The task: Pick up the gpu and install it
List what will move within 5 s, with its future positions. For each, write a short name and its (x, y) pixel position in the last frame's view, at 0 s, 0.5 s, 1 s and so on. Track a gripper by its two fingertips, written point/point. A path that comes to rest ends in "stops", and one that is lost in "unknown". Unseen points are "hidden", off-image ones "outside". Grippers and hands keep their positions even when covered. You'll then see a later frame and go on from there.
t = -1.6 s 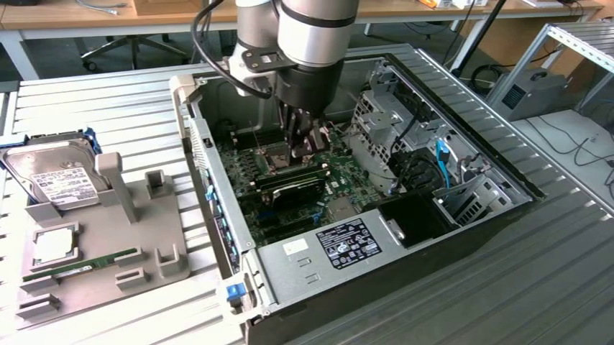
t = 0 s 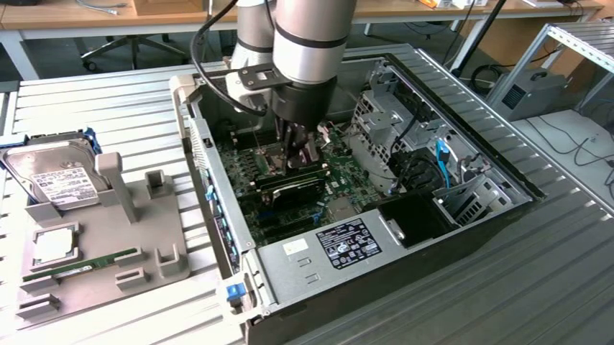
robot gripper: (284, 172)/(287, 169) (283, 176)/(286, 173) (283, 179)/(286, 176) (284, 182)/(287, 179) (284, 183)/(287, 180) (283, 184)/(286, 182) (283, 186)/(286, 183) stops

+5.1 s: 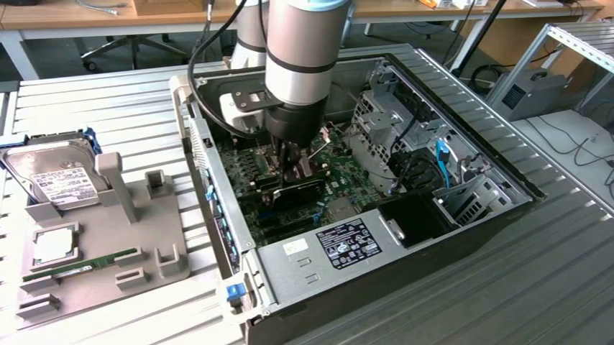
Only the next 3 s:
robot gripper: (280, 189)/(283, 186) (280, 189)/(283, 186) (279, 187)/(282, 184) (278, 183)/(281, 180) (281, 175)/(283, 172) (283, 167)/(286, 164) (285, 159)/(288, 156)

